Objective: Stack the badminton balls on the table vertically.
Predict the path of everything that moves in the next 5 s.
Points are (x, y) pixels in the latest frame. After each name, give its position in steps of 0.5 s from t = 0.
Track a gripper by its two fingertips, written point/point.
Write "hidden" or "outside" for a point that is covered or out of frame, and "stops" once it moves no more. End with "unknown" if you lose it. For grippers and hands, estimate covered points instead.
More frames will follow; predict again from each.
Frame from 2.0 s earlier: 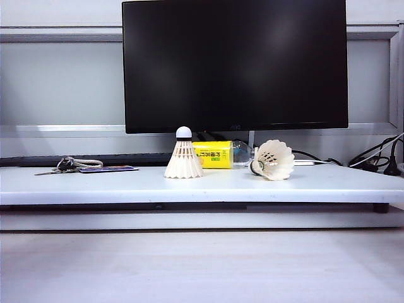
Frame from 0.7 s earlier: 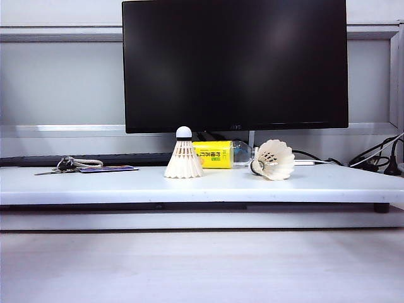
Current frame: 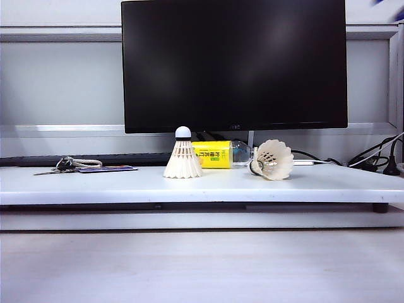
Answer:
white feather shuttlecock: (272, 160) (272, 160) (272, 160) (272, 160) (271, 160) (263, 161) (256, 161) (256, 160) (259, 160) (266, 160) (270, 161)
robot's left gripper: outside outside outside outside/(2, 45) stops
robot's right gripper: outside/(382, 13) (285, 53)/(297, 63) (257, 100)/(271, 109) (249, 131)/(266, 140) (245, 148)/(266, 158) (240, 161)/(262, 169) (240, 162)/(262, 170) (231, 162)/(254, 170) (238, 166)/(260, 172) (241, 167)/(256, 171) (243, 176)/(258, 180)

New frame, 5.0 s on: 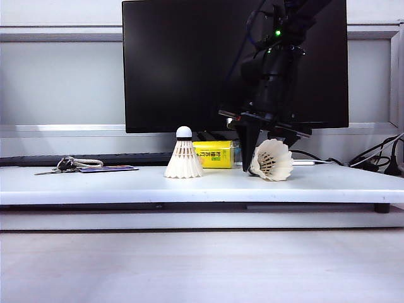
white feather shuttlecock: (270, 161) (270, 160) (245, 139) (214, 110) (192, 68) hidden hidden (191, 1) (175, 7) (175, 47) (184, 92)
robot's right gripper: (243, 176)/(258, 180) (245, 176)/(255, 179) (220, 149)/(229, 153) (188, 109)/(196, 116) (166, 48)/(173, 55) outside outside outside outside (163, 25)/(171, 33) (170, 72)/(179, 78)

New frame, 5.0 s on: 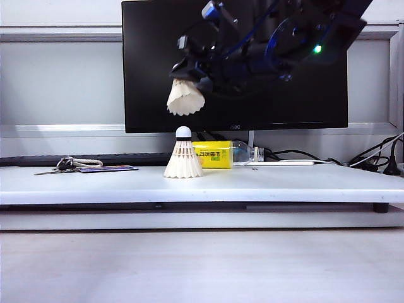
white feather shuttlecock: (184, 92) (180, 112) (185, 113) (186, 118) (180, 120) (190, 119) (184, 138) stops
robot's left gripper: outside/(0, 44) outside outside outside outside/(0, 44) outside/(1, 42) outside/(1, 42) (0, 40)/(11, 15) outside outside outside
robot's right gripper: (170, 72)/(179, 78) (166, 94)/(177, 98) (172, 103)/(184, 106) (172, 103)/(184, 106) (168, 103)/(180, 105) (177, 102)/(190, 105) (174, 104)/(192, 108) (193, 8)/(208, 13) outside outside outside

